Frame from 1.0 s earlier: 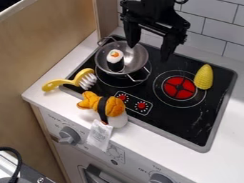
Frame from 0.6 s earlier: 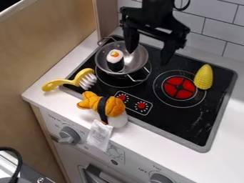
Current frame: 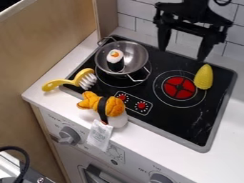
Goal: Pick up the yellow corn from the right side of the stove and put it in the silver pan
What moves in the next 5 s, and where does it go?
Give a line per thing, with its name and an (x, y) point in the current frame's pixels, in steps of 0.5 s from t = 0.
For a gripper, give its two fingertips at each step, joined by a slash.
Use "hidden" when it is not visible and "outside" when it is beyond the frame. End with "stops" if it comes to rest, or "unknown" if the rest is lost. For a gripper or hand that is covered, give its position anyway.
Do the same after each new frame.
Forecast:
yellow toy corn: (204, 78) (204, 78) (204, 78) (204, 78) (204, 78) (203, 78) (198, 79) (194, 77) (183, 51) (159, 44) (139, 48)
black robot gripper: (162, 51)/(201, 61) (177, 58)/(214, 68) (186, 65)/(223, 75) (186, 71)/(223, 83) (185, 76)/(221, 87) (184, 80)/(217, 92) (183, 82)/(207, 92) (180, 83)/(201, 91) (168, 57)/(190, 66) (144, 49)/(164, 60) (125, 52)/(144, 64)

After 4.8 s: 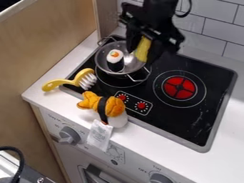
yellow toy corn: (144, 48) (132, 47) (124, 49) (127, 53) (130, 56) (132, 59) stops
black robot gripper: (130, 52)/(149, 64) (119, 52)/(136, 64) (113, 54)/(128, 65) (109, 51)/(128, 63) (105, 48)/(128, 61) (102, 45)/(127, 60) (93, 42)/(118, 59) (83, 39)/(107, 59) (77, 36)/(101, 58) (76, 35)/(101, 57) (73, 36)/(100, 57)

